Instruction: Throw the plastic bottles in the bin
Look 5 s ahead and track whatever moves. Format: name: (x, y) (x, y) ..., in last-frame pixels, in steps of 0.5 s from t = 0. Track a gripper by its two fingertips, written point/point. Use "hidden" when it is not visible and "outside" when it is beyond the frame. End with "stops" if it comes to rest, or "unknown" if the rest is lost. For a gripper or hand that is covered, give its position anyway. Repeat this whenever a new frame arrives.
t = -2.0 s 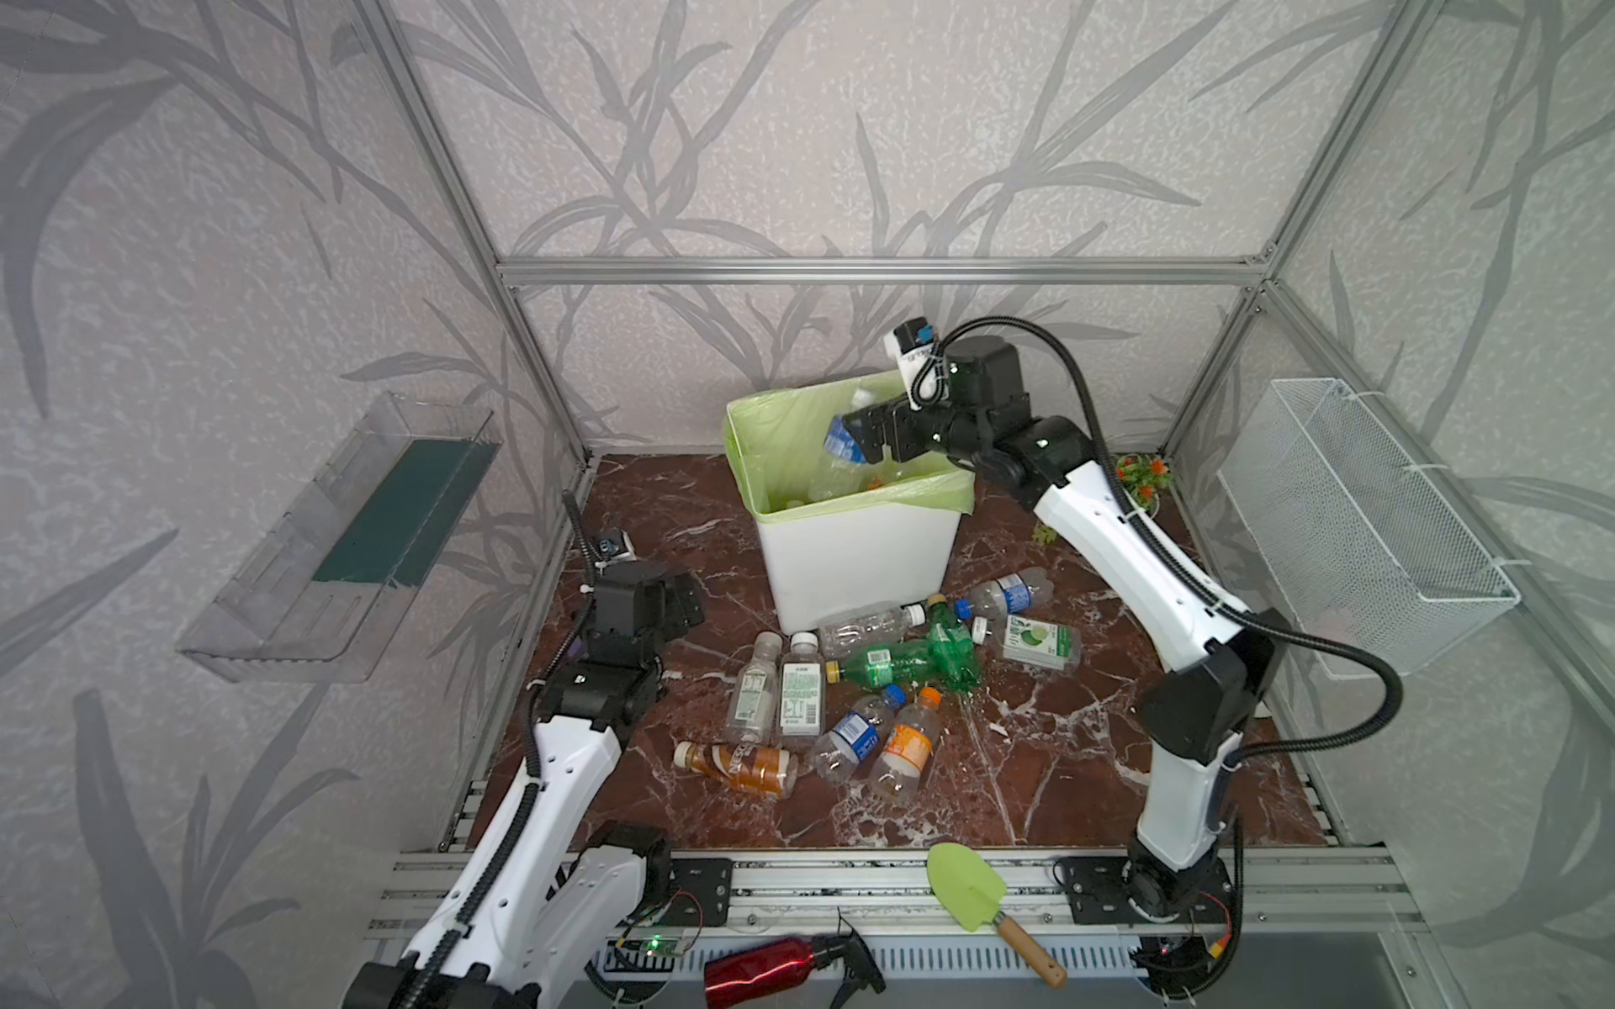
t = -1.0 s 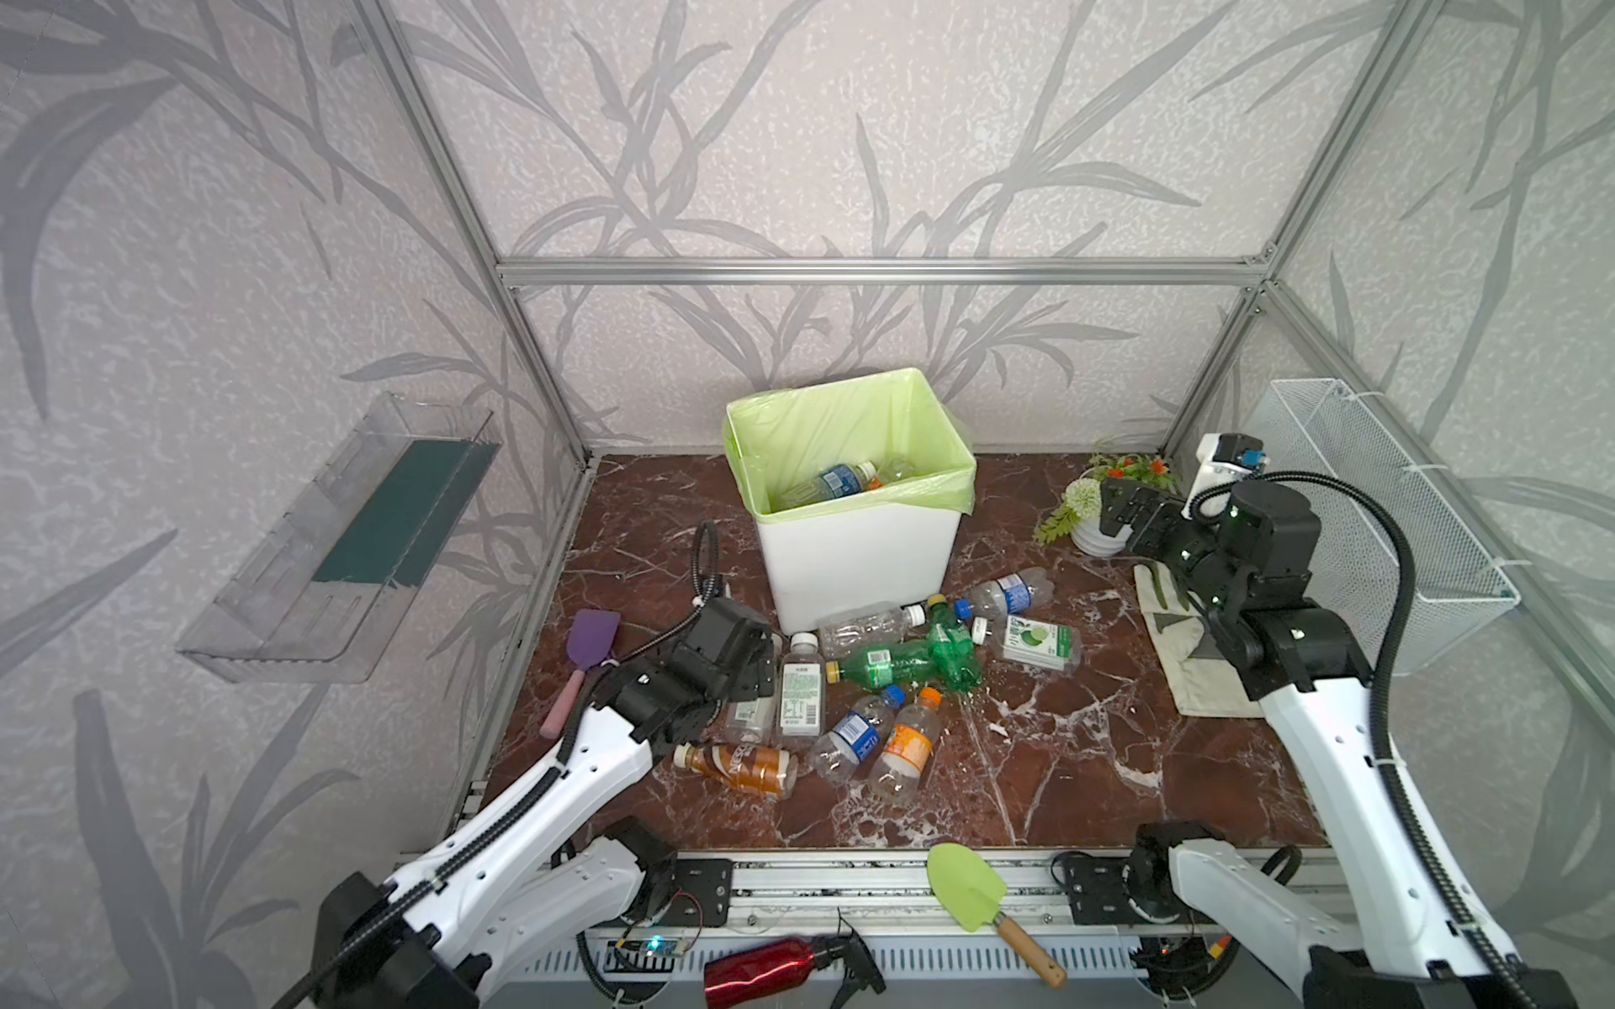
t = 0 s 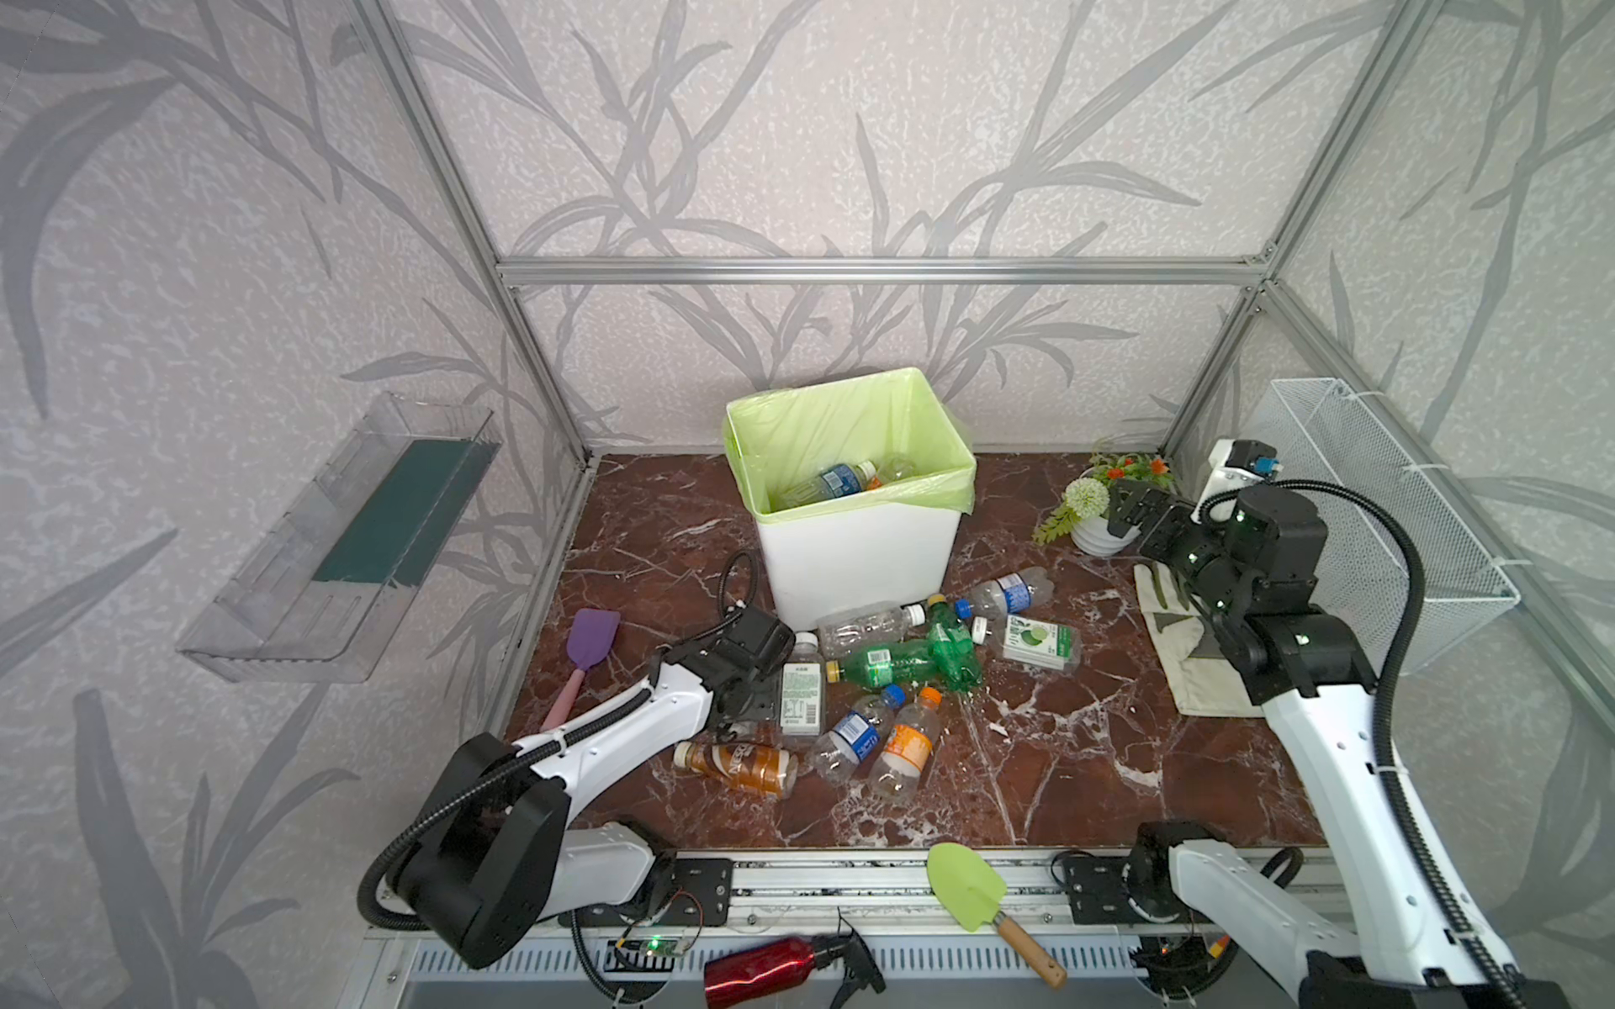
clear bottle with green neck band: (755, 689) (734, 684) (578, 416) hidden hidden hidden hidden hidden hidden hidden hidden
orange-label bottle with orange cap: (908, 744) (908, 744) (908, 744) (908, 744) (937, 763) (953, 774) (946, 769) (938, 766) (921, 759) (933, 759) (958, 707)
dark-blue-label bottle with blue cap: (853, 737) (853, 737) (853, 737) (853, 737) (871, 774) (885, 792) (878, 784) (875, 781) (858, 767) (849, 755) (848, 754)
green bottle with yellow cap: (886, 663) (886, 663) (886, 663) (886, 663) (897, 696) (906, 711) (901, 706) (898, 695) (893, 685) stops
left gripper: (732, 686)/(775, 694) (712, 676)/(752, 684) (548, 446)/(616, 441) (858, 449)/(876, 484) (722, 433)/(776, 434) (646, 480)/(702, 478) (651, 532)/(704, 530) (651, 536)/(704, 534) (647, 562)/(702, 561) (640, 583)/(695, 578) (634, 598)/(690, 595)
right gripper: (1108, 510)/(1151, 494) (1118, 515)/(1158, 497) (1128, 525)/(1168, 502) (1133, 522)/(1173, 499) (1119, 552)/(1154, 528) (1075, 611)/(1105, 584) (999, 688)/(1024, 647) (959, 749)/(975, 702) (925, 745)/(957, 719) (916, 742)/(958, 743) (938, 704)/(983, 692)

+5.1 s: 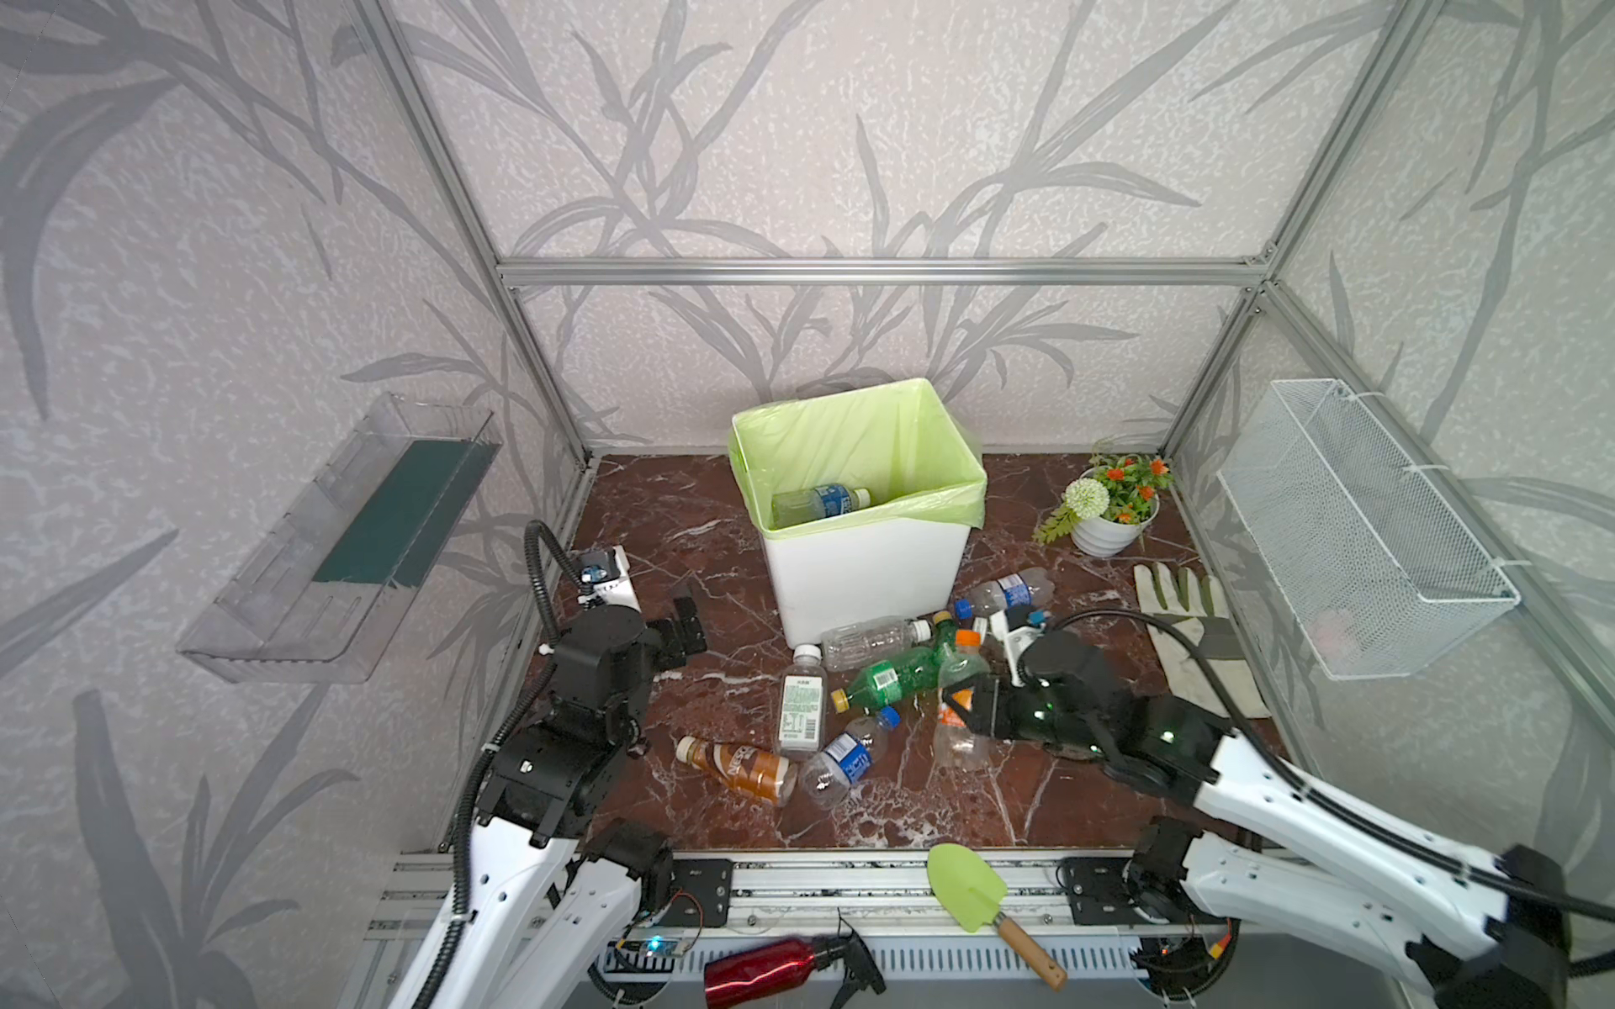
orange-label bottle with orange cap: (961, 699) (1239, 439) hidden hidden hidden hidden hidden hidden hidden hidden hidden
dark-blue-label bottle with blue cap: (848, 754) (848, 754) (848, 754) (848, 754) (848, 754) hidden hidden (873, 674) (698, 498) (746, 449) (807, 512)
left gripper: (633, 600)/(689, 598) (661, 626)/(719, 626) (671, 633)/(728, 635) (707, 651)/(761, 661) (825, 710)/(869, 742) (845, 738)/(879, 776) (846, 734)/(876, 770) (848, 683)/(889, 709) (661, 515)/(741, 505) (646, 417)/(734, 414) (596, 411)/(709, 414)
right gripper: (941, 699)/(987, 684) (1204, 439)/(1302, 434) (1148, 398)/(1247, 381) (1106, 396)/(1197, 371) (1116, 518)/(1166, 507) (1111, 523)/(1159, 517) (1116, 525)/(1161, 518) (1118, 529)/(1163, 522) (1123, 532)/(1168, 524) stops

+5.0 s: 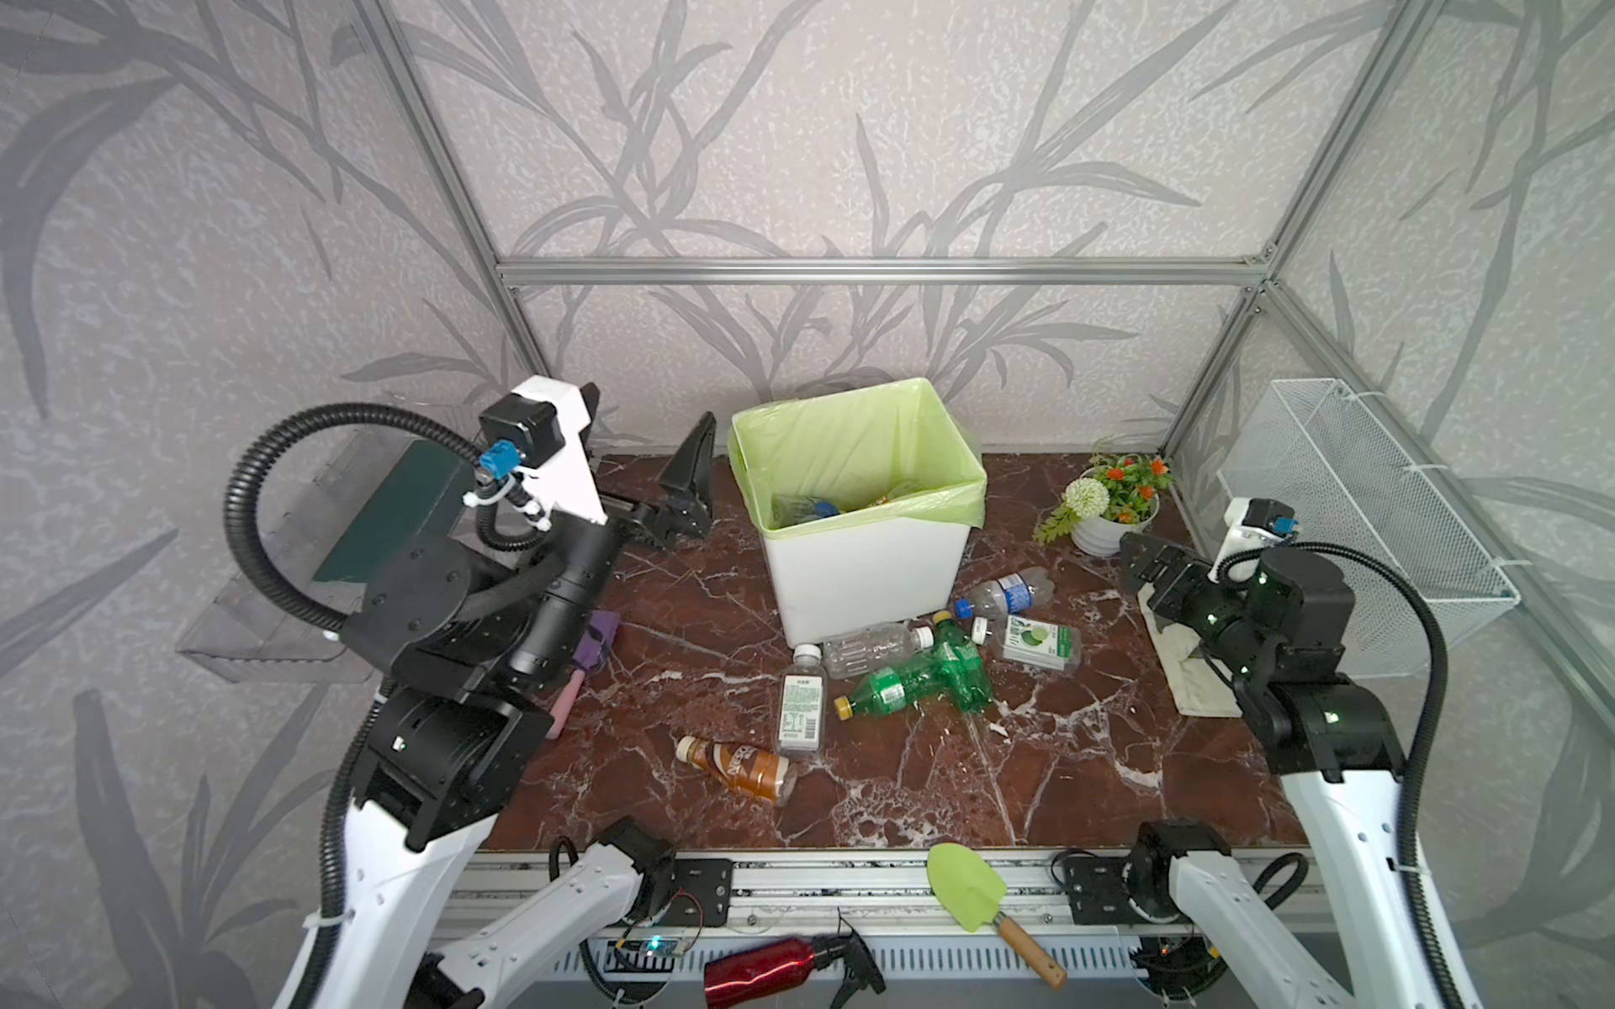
green bottle with yellow cap: (959, 663) (959, 663) (959, 663) (959, 663) (961, 662) (980, 640) (958, 552) (886, 458) (890, 475) stops
left gripper: (596, 411)/(709, 414) (698, 570)/(755, 575) (720, 618)/(772, 623) (739, 625)/(789, 628) (736, 623)/(784, 626) (730, 623)/(779, 627) (729, 627)/(779, 631) (741, 633)/(789, 640) (777, 647)/(832, 664) (857, 659)/(895, 693) (891, 667)/(913, 710)
right gripper: (1120, 542)/(1163, 532) (1059, 605)/(1092, 577) (982, 631)/(1013, 603) (945, 653)/(983, 636) (941, 660)/(981, 647) (961, 647)/(1002, 633) (947, 575)/(983, 555) (885, 485)/(908, 458) (1104, 404)/(1193, 379) (1091, 503)/(1143, 496) (1107, 550)/(1147, 537)

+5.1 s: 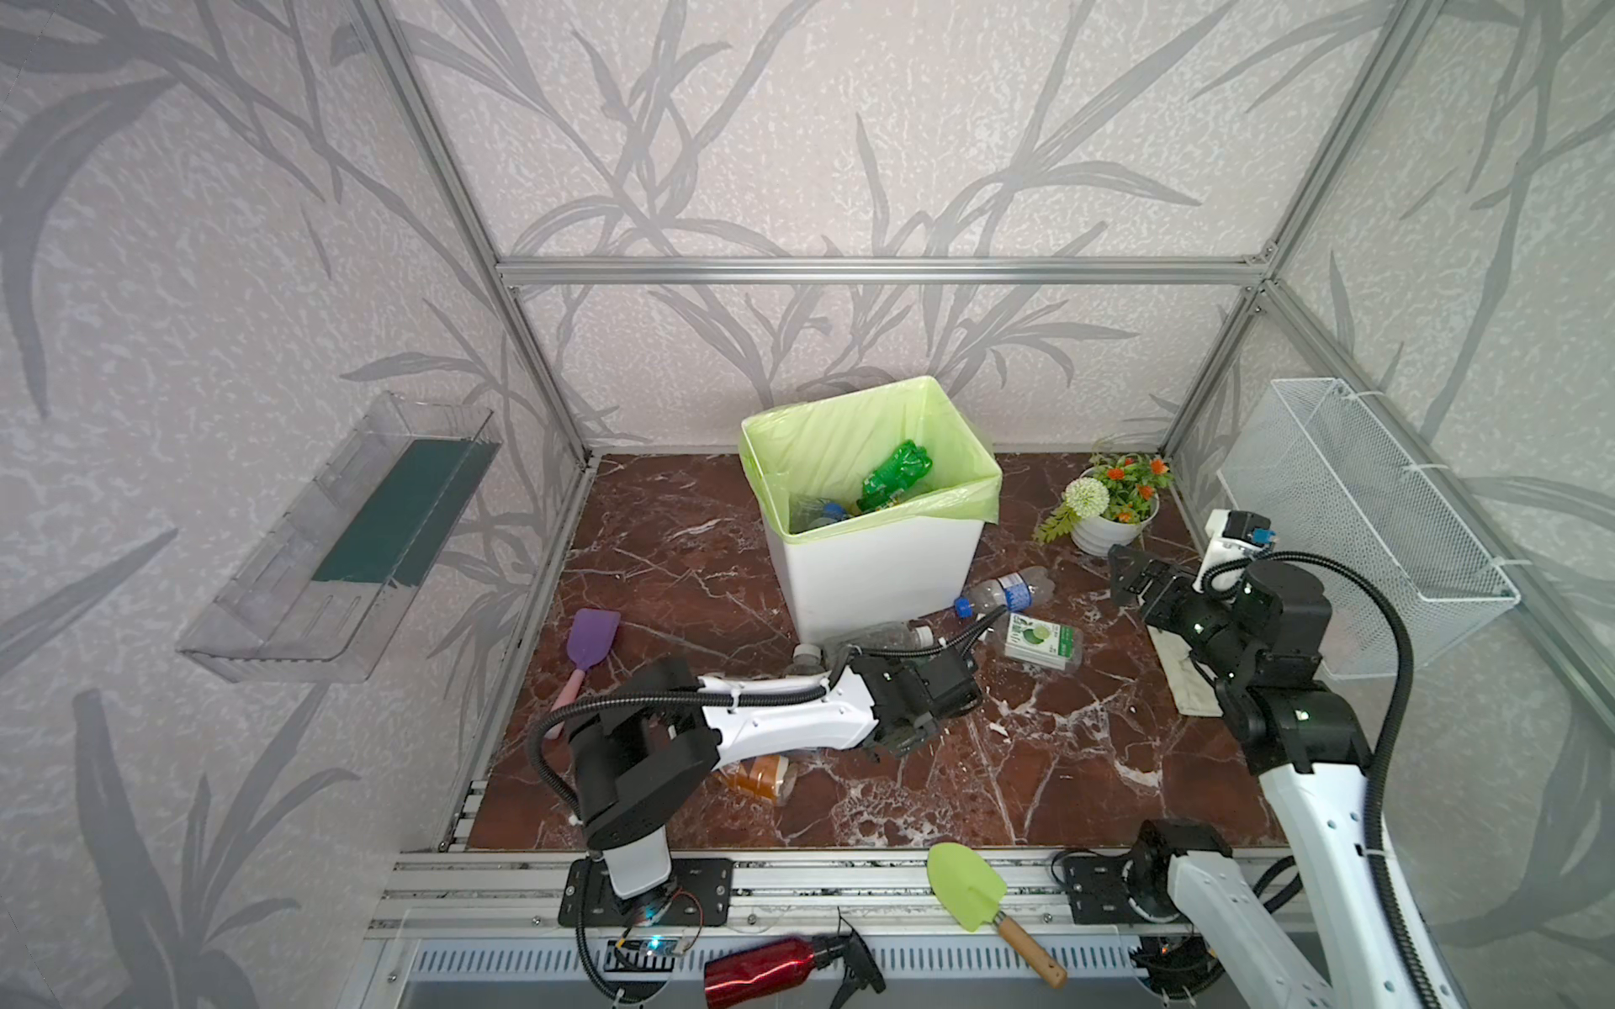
green bottle with yellow cap: hidden hidden hidden (818, 436) (830, 437) (865, 497) stops
left gripper: (898, 668)/(916, 714) (900, 669)/(913, 709) (868, 607)/(901, 646) (785, 440)/(852, 454) (727, 365)/(823, 364) (698, 450)/(784, 452) (656, 547)/(715, 542) (604, 566)/(658, 551) (584, 561)/(634, 544) stops
right gripper: (1110, 560)/(1148, 545) (1115, 563)/(1153, 547) (1114, 563)/(1152, 547) (1112, 563)/(1149, 547) (1110, 563)/(1148, 547) (1107, 569)/(1143, 551) (1025, 609)/(1062, 587) (849, 708)/(883, 678) (750, 782)/(772, 742) (726, 789)/(741, 744) (756, 760)/(777, 717)

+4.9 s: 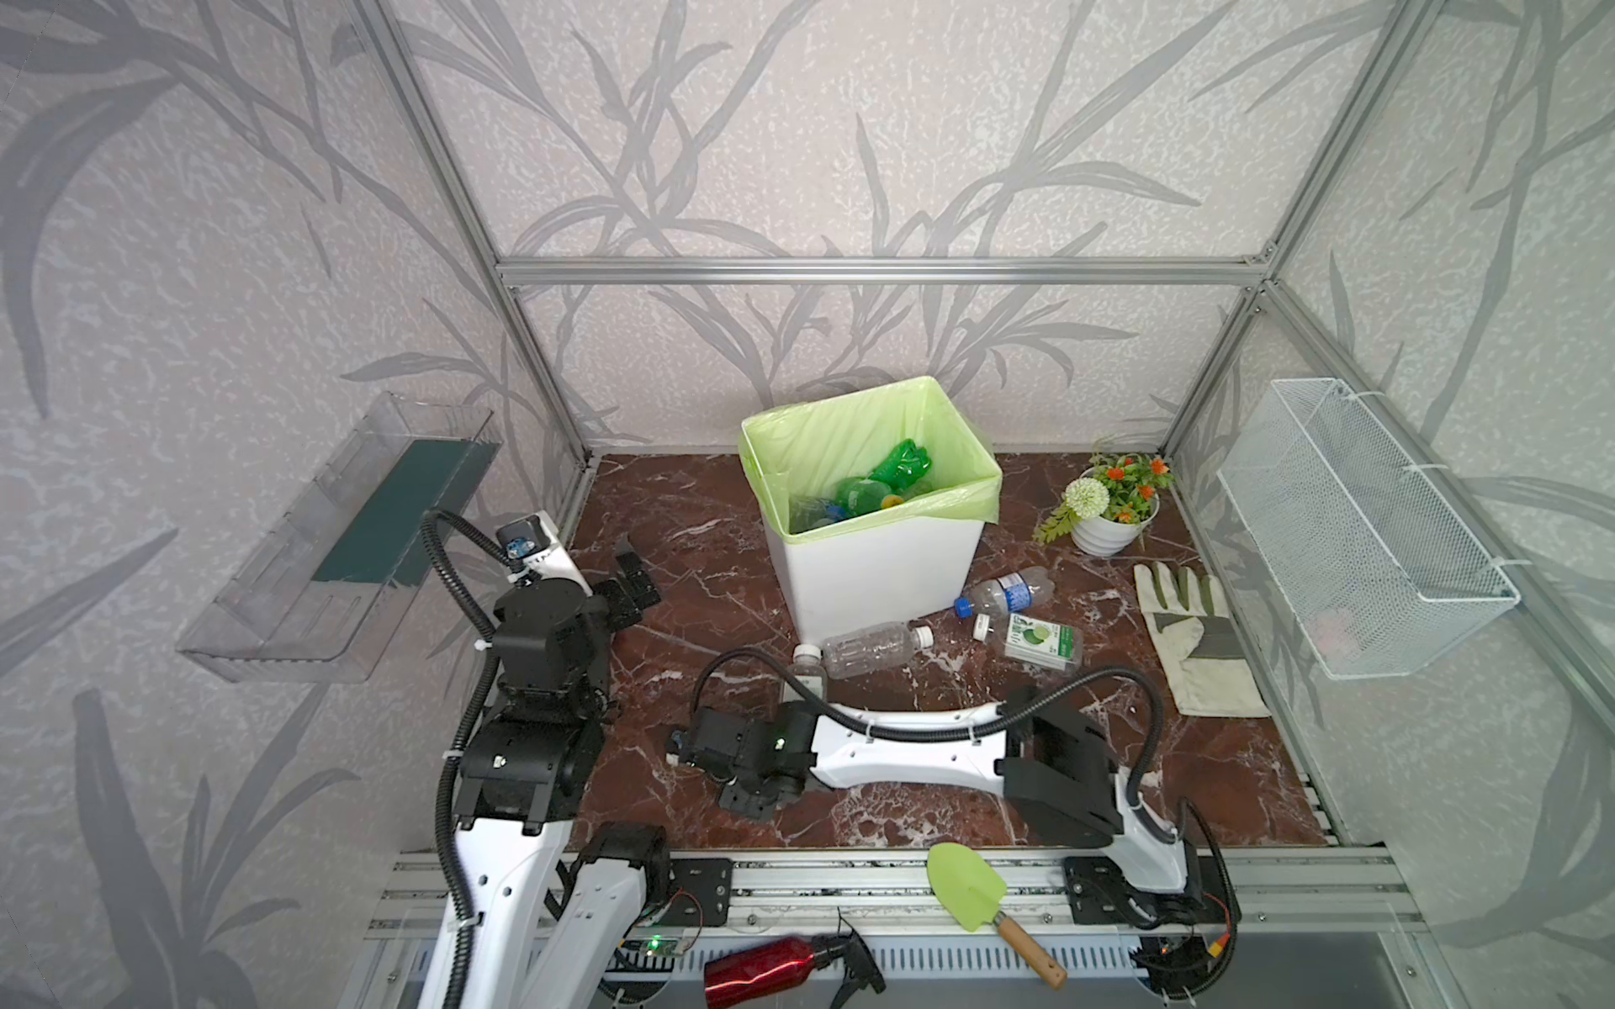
brown Nescafe bottle: hidden (913, 568) (1115, 416) (813, 507) (810, 507) (810, 507) (810, 507) (810, 507) (810, 507) hidden (810, 507)
square bottle with white label: (800, 704) (800, 704) (800, 704) (800, 704) (800, 704) (800, 704) (799, 704) (772, 685) (626, 513) (777, 404) (891, 454)
left gripper: (580, 568)/(631, 550) (596, 570)/(647, 556) (616, 563)/(669, 552) (631, 573)/(686, 565) (696, 606)/(751, 610) (779, 680)/(832, 689) (777, 704)/(824, 709) (751, 685)/(799, 688) (599, 527)/(675, 518) (739, 435)/(797, 443) (796, 424)/(855, 436)
right gripper: (729, 790)/(744, 747) (863, 640)/(906, 599) (1062, 434)/(1161, 426) (873, 462)/(906, 444) (1078, 389)/(1173, 359) (1078, 530)/(1127, 530) (1080, 565)/(1123, 565) (1078, 565)/(1120, 565) (1078, 563)/(1120, 563) (1087, 564)/(1129, 563) (1094, 568)/(1134, 564)

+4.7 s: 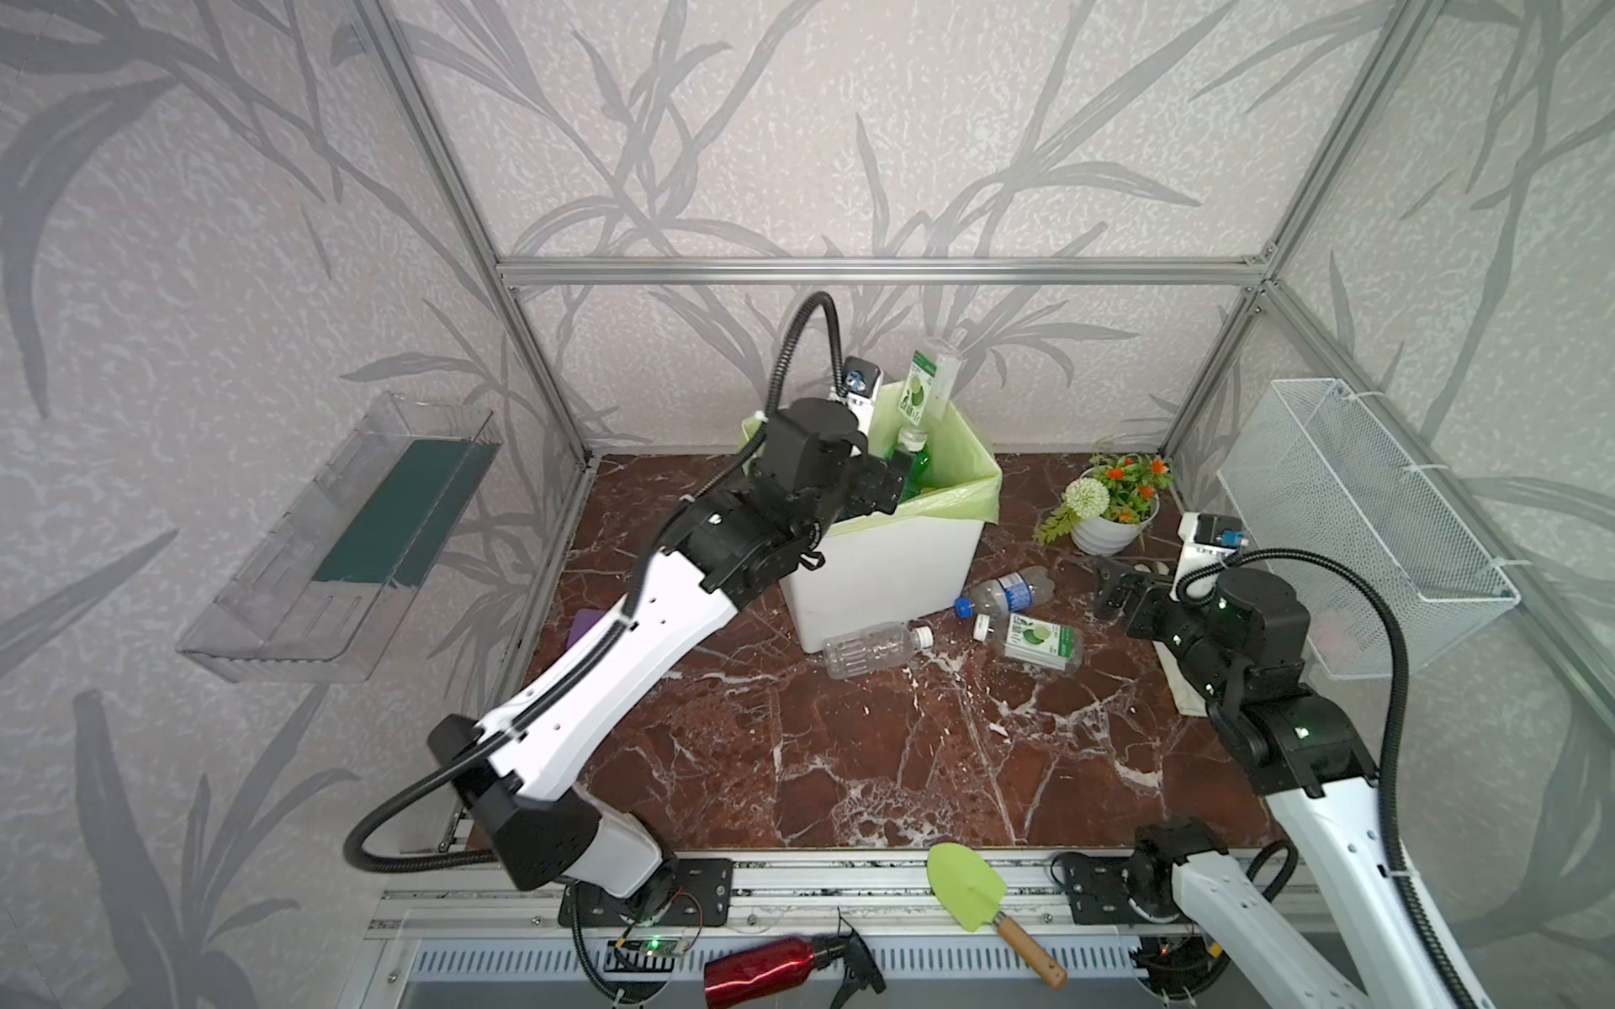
square bottle with white label: (921, 399) (865, 502) stops
square bottle with lime label: (1030, 641) (1030, 641) (1030, 641) (1030, 641) (1030, 641) (1046, 647) (1067, 661) stops
left gripper: (881, 439)/(906, 464) (722, 411)/(810, 411) (752, 527)/(810, 535) (752, 574)/(806, 580) (750, 591)/(803, 596) stops
right gripper: (1095, 565)/(1136, 563) (1093, 570)/(1133, 565) (1060, 608)/(1098, 580) (1058, 646)/(1076, 609) (1051, 662)/(1061, 621) (1063, 670)/(1070, 627) (1104, 686)/(1104, 636) (1090, 681)/(1090, 636) (1092, 677)/(1084, 634) (1098, 674)/(1081, 635) (1102, 665)/(1078, 632)

